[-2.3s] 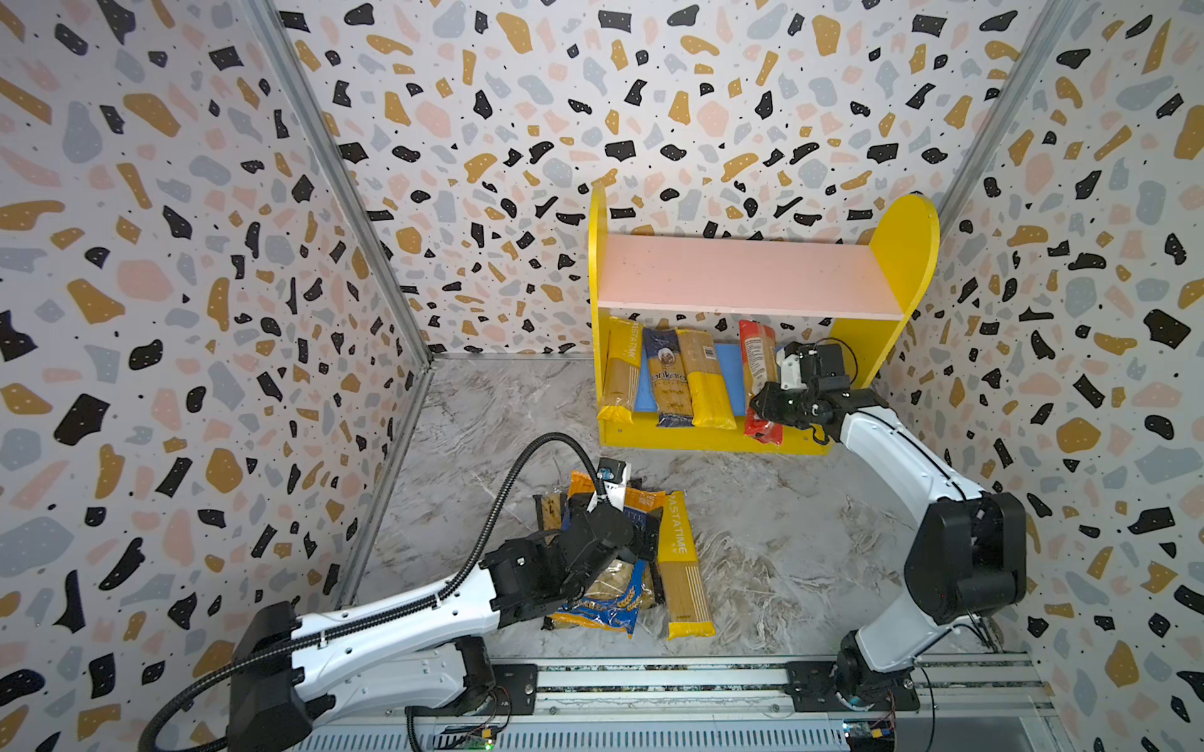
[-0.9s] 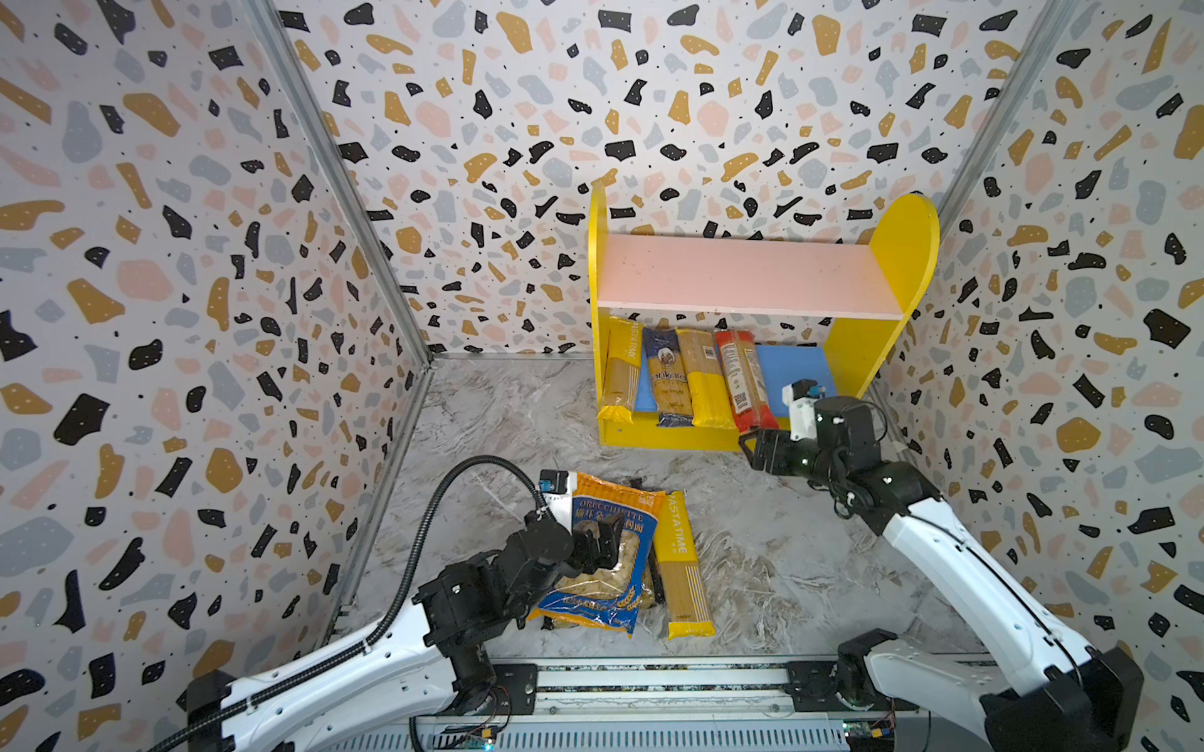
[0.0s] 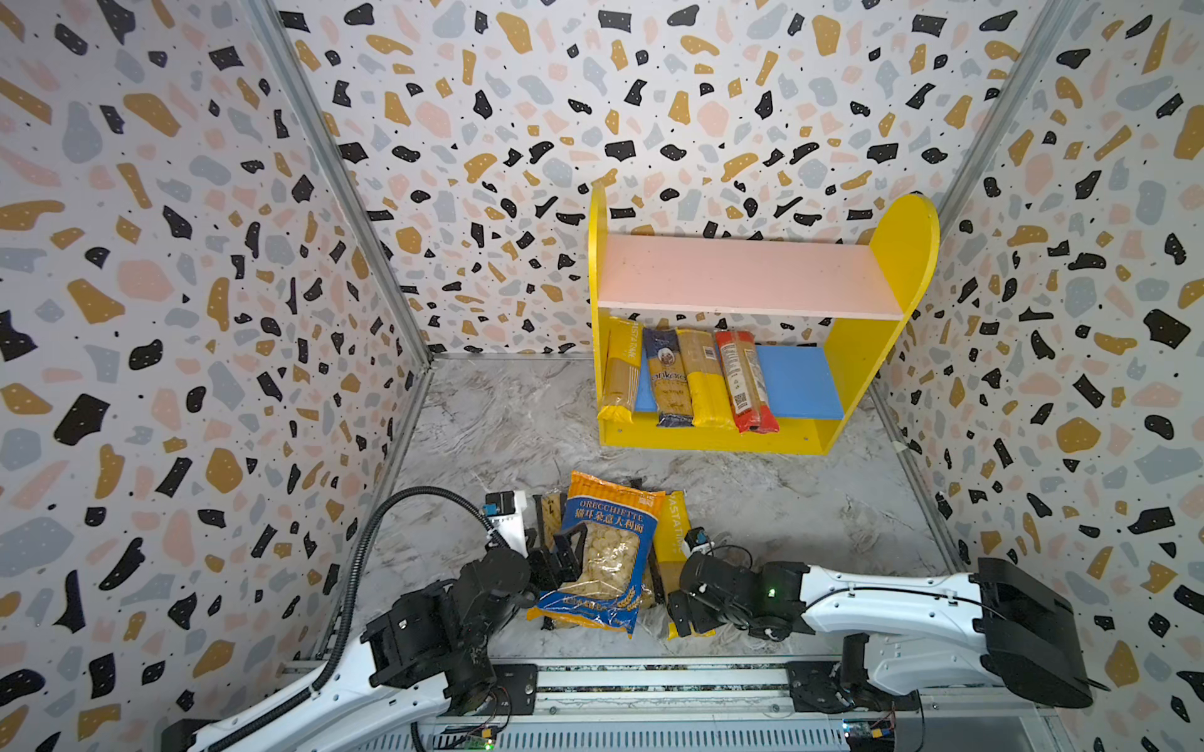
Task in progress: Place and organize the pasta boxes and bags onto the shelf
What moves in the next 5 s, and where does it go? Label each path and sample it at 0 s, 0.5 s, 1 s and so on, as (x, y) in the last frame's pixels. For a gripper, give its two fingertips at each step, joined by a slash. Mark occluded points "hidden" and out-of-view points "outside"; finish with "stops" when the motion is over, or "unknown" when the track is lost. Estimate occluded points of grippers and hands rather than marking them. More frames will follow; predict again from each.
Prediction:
yellow spaghetti pack: (681, 564) (683, 564) (688, 560) (705, 549) (729, 538) (743, 519) (771, 466) (797, 418) (801, 393) (803, 376) (798, 373)
robot's left gripper: (537, 531)/(585, 528) (532, 534)/(580, 530) (533, 534)/(580, 531) (533, 534)/(581, 531) (540, 534)/(588, 531) (561, 524)/(611, 524) (571, 503)/(623, 506) (605, 475)/(660, 485) (616, 472)/(669, 487) stops
robot's right gripper: (670, 609)/(716, 593) (664, 612)/(711, 594) (683, 594)/(709, 586) (709, 586)/(725, 583) (731, 574)/(746, 572) (745, 553)/(760, 552) (760, 499)/(776, 499) (788, 435)/(803, 440) (787, 405)/(802, 410) (793, 393)/(807, 398) (789, 384)/(809, 390)

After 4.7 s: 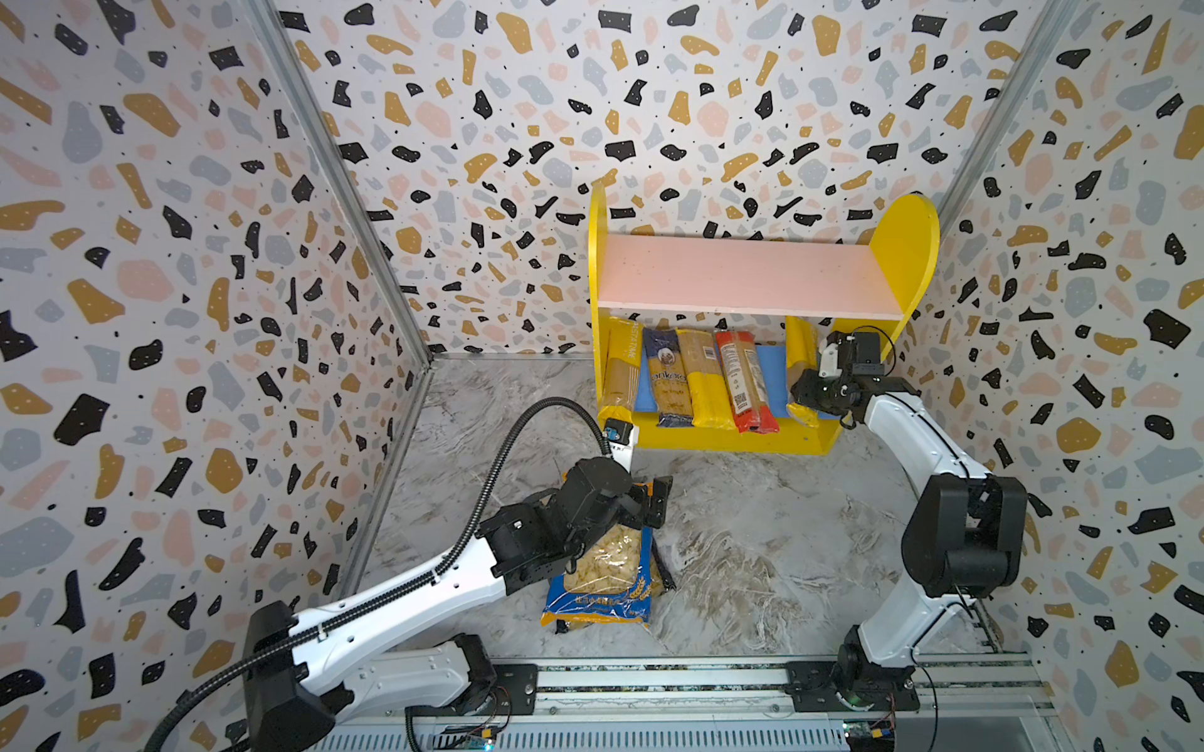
blue and orange pasta bag: (604, 549) (604, 549) (604, 549) (604, 549) (604, 549) (609, 547) (614, 545) (621, 543) (626, 540) stops
robot's left gripper: (617, 465)/(671, 481) (615, 464)/(669, 479) (588, 480)/(642, 491) (551, 519)/(602, 517) (542, 556)/(584, 546) (562, 563)/(591, 555) (576, 557)/(602, 552) (582, 556)/(608, 551) (592, 551)/(617, 547) (594, 550)/(619, 546) (590, 537)/(626, 532)
robot's right gripper: (792, 388)/(806, 392) (790, 374)/(815, 381) (800, 389)/(832, 398) (760, 433)/(800, 438) (680, 535)/(709, 532) (652, 534)/(674, 534) (641, 533)/(660, 535) (631, 531)/(647, 535) (623, 530)/(640, 534) (623, 528)/(634, 530) (638, 513)/(645, 514)

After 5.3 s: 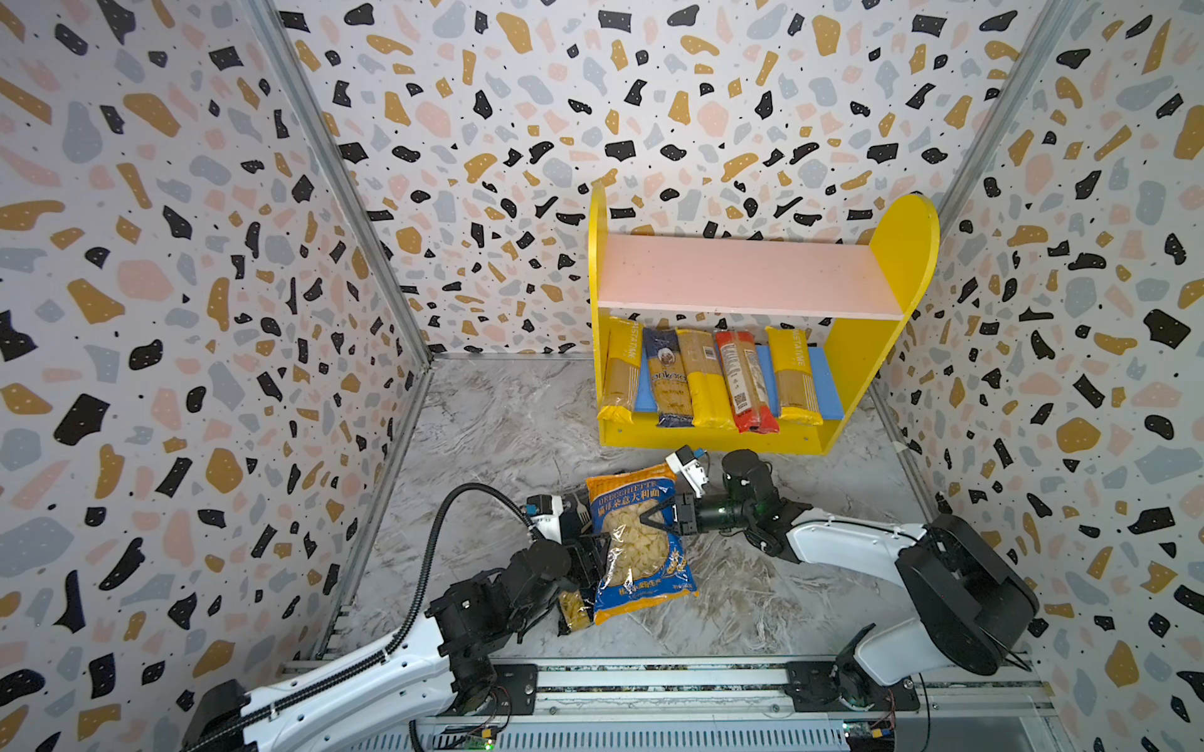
blue and orange pasta bag: (636, 540) (634, 547) (636, 545) (643, 549) (654, 540) (670, 469) (692, 337) (689, 250) (687, 259) (693, 270) (699, 276)
robot's left gripper: (577, 543)/(609, 538) (583, 564)/(600, 561) (588, 561)/(605, 559) (555, 552)/(591, 544) (533, 550)/(575, 539) (538, 535)/(588, 528) (560, 515)/(611, 514) (570, 510)/(621, 514) stops
robot's right gripper: (641, 520)/(647, 520) (632, 538)/(642, 538) (627, 547)/(633, 547) (634, 546)/(639, 547) (644, 536)/(648, 537) (661, 472)/(665, 470) (688, 339)/(694, 338) (689, 243)/(693, 248) (685, 246)/(690, 253) (682, 249)/(698, 260) (710, 262)/(732, 271)

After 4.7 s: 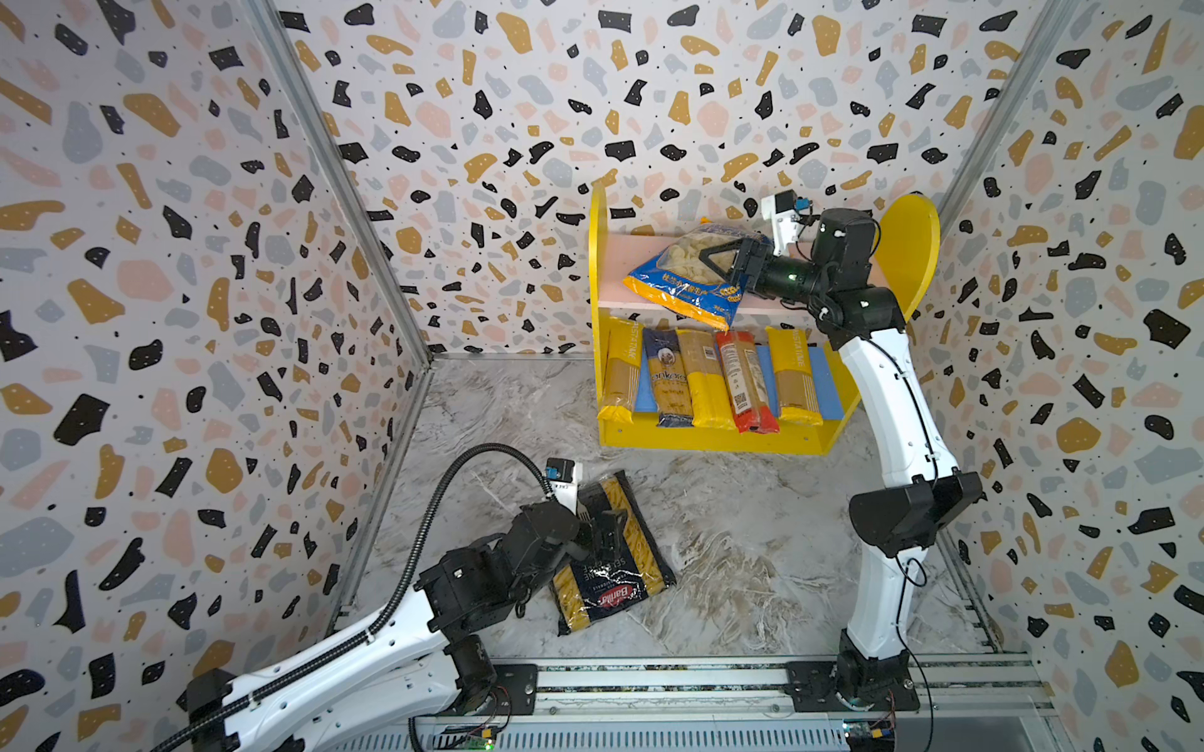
blue and orange pasta bag: (696, 274) (700, 276) (702, 276) (701, 276) (692, 273) (683, 273) (674, 273) stops
robot's left gripper: (574, 506)/(626, 514) (576, 507)/(627, 515) (579, 507)/(630, 516) (577, 506)/(628, 514) (576, 505)/(628, 515) (577, 506)/(628, 515) (575, 505)/(627, 514) (568, 505)/(620, 510) (541, 546)/(587, 535) (535, 573)/(577, 553) (534, 584)/(575, 559)
robot's right gripper: (700, 254)/(721, 265) (713, 265)/(740, 273) (727, 271)/(768, 279) (724, 271)/(763, 277) (709, 265)/(745, 267) (683, 265)/(718, 263) (683, 266)/(719, 261) (718, 264)/(758, 259) (734, 390)/(773, 376) (699, 527)/(731, 513) (670, 531)/(697, 522)

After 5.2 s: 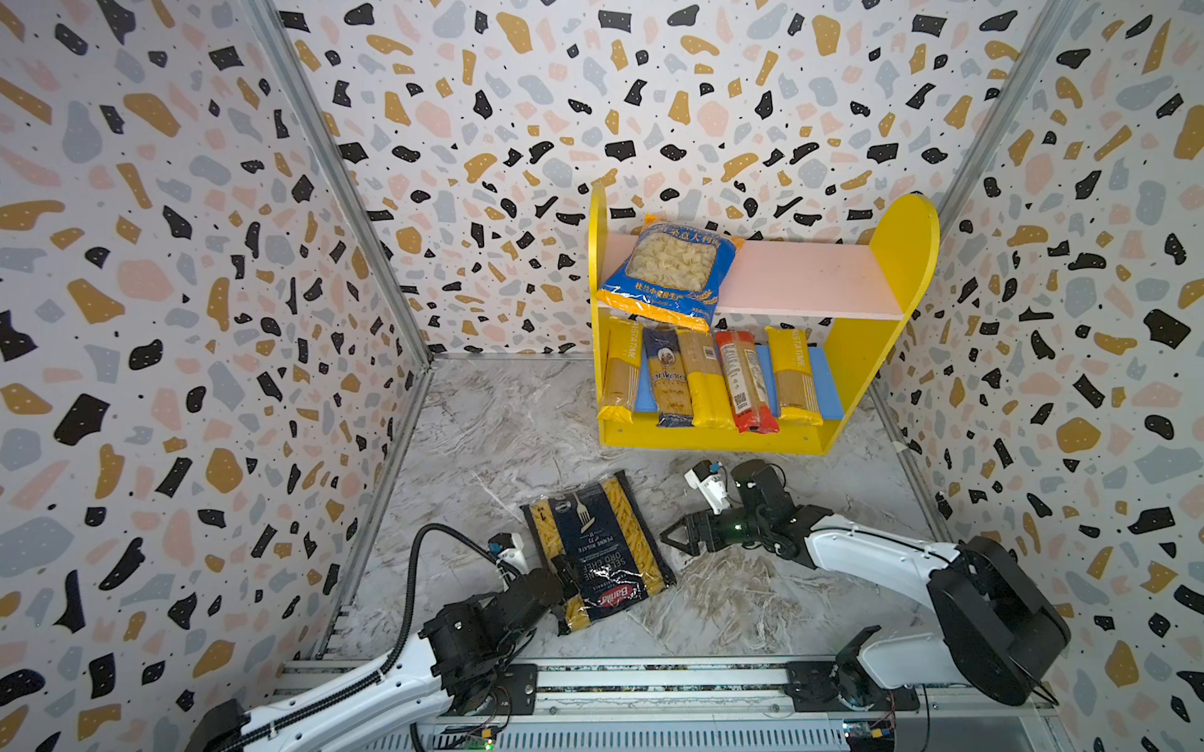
robot's left gripper: (536, 586)/(576, 561) (547, 583)/(587, 561) (552, 578)/(589, 556) (557, 572)/(585, 557) (569, 568)/(584, 562) (576, 571)/(589, 567) (561, 570)/(579, 561) stops
robot's right gripper: (661, 538)/(686, 530) (647, 549)/(666, 544) (629, 550)/(642, 547) (618, 548)/(632, 548) (610, 539)/(625, 541) (609, 527)/(630, 526) (607, 528)/(628, 524) (606, 527)/(625, 523) (587, 538)/(605, 529) (578, 545)/(591, 537) (582, 565)/(593, 557)

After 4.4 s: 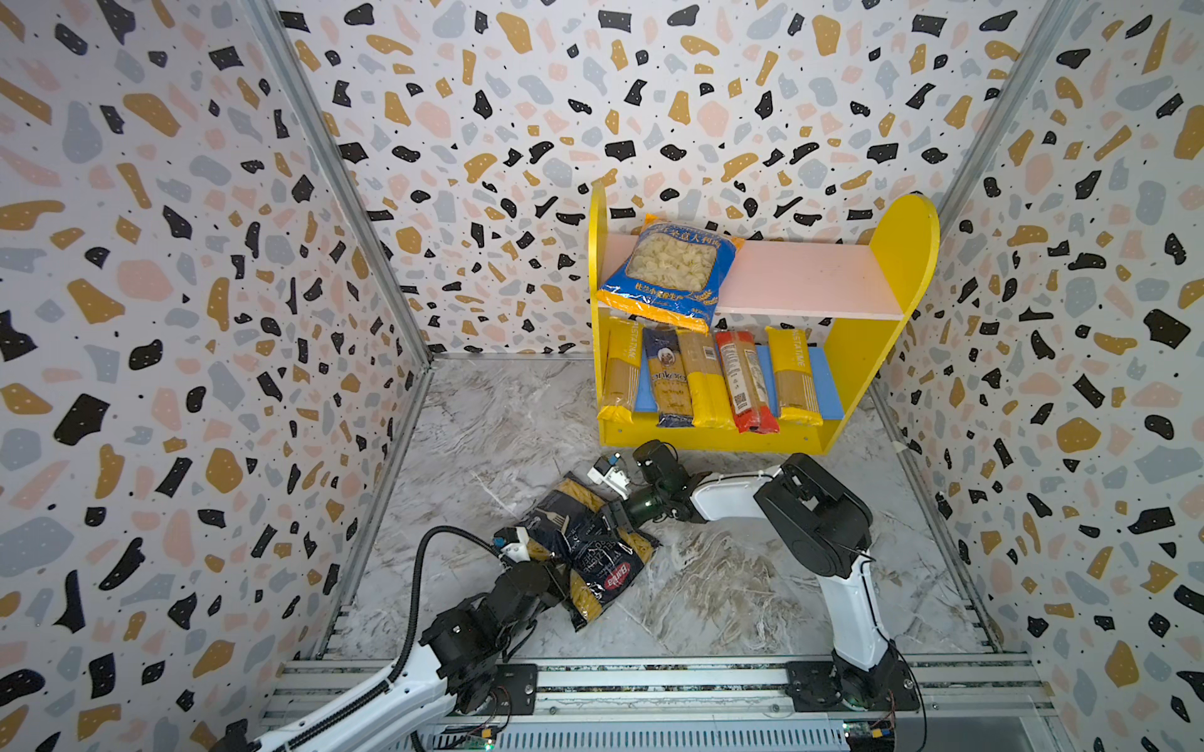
dark Barilla pasta bag: (581, 551) (580, 556) (580, 562) (581, 571) (598, 582) (622, 580) (637, 573) (642, 566) (652, 560) (668, 558) (673, 550)
robot's left gripper: (558, 571)/(571, 564) (558, 569)/(571, 562) (552, 572)/(570, 563) (540, 579)/(568, 565) (530, 579)/(561, 563) (529, 577)/(560, 561) (532, 576)/(562, 561) (532, 578)/(563, 563) (537, 574)/(567, 560) (558, 567)/(588, 555) (579, 561)/(605, 551)
robot's right gripper: (578, 540)/(593, 533) (582, 563)/(594, 554) (585, 569)/(592, 565) (587, 576)/(596, 571) (601, 580)/(611, 576) (626, 570)/(635, 566) (635, 567)/(643, 565) (646, 552)/(652, 552) (658, 562)/(664, 562) (668, 553)/(675, 554) (680, 544)/(686, 548)

